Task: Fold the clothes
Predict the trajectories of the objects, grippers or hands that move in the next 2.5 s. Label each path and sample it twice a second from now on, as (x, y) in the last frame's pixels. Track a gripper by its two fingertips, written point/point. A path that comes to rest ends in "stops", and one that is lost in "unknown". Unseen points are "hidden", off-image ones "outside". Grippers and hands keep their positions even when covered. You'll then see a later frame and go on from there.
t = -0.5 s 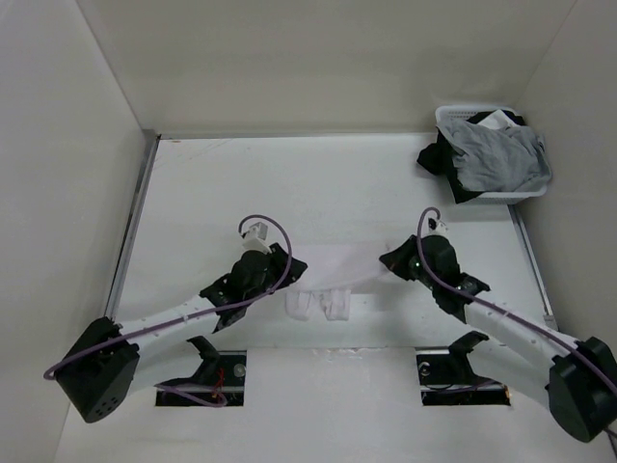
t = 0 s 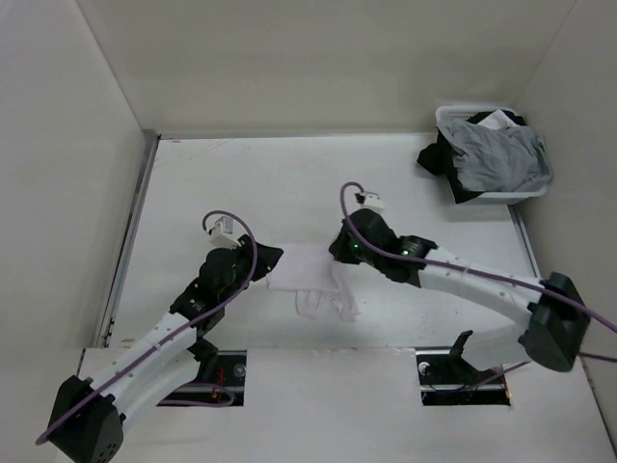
white tank top: (314, 278) (301, 277) stops
robot's left gripper: (275, 252)/(280, 249) (246, 248)/(252, 244) (249, 255)/(260, 249) (221, 255)/(237, 242) (208, 259)/(223, 244) (214, 259)/(228, 245)
robot's right gripper: (330, 247)/(330, 247) (267, 265)/(280, 264) (338, 250)/(338, 250) (379, 211)/(399, 218) stops

